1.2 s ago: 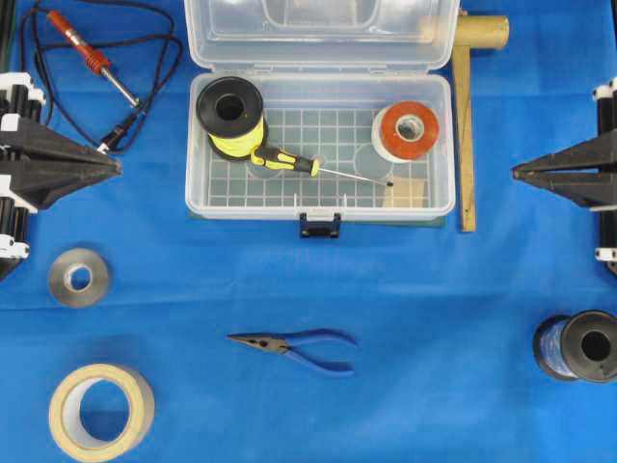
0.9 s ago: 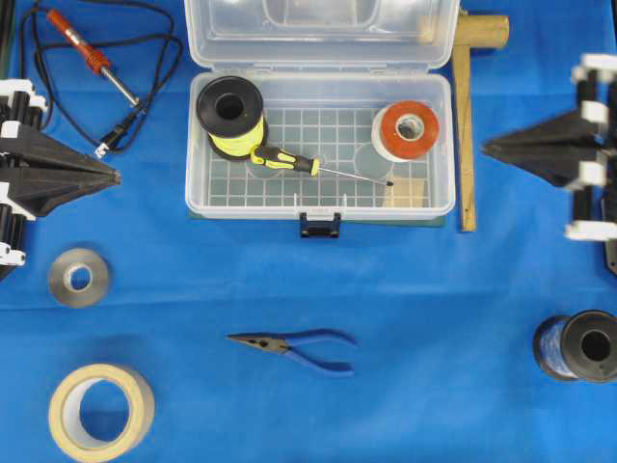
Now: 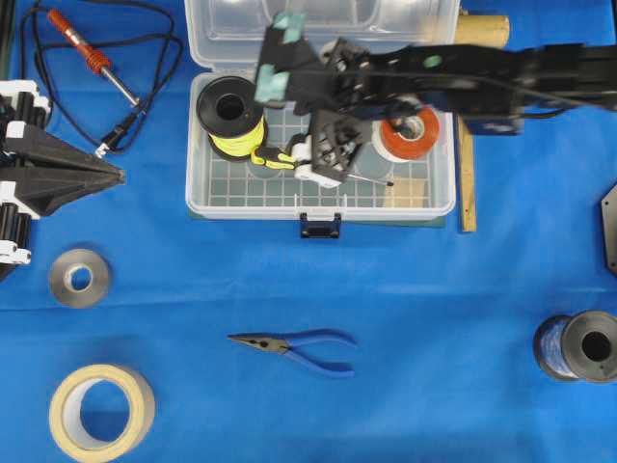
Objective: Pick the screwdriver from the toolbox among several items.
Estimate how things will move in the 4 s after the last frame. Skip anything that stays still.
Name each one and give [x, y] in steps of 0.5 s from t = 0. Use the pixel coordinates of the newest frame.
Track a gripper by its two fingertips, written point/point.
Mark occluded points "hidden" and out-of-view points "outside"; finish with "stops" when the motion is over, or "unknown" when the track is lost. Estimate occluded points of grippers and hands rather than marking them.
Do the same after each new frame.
yellow and black screwdriver: [320, 167] [322, 160] [329, 151] [324, 204] [319, 258] [314, 304] stops
robot's left gripper: [115, 175]/[115, 181] [119, 168]/[119, 175] [119, 166]/[118, 173] [121, 163]/[120, 169] [120, 156]/[120, 162] [121, 157]/[121, 163] stops
robot's right gripper: [285, 155]/[302, 109] [287, 172]/[302, 135] [294, 156]/[301, 137] [302, 196]/[310, 173] [272, 314]/[278, 291] [277, 314]/[283, 291] [300, 301]/[313, 241] [460, 252]/[465, 188] [523, 249]/[521, 189]

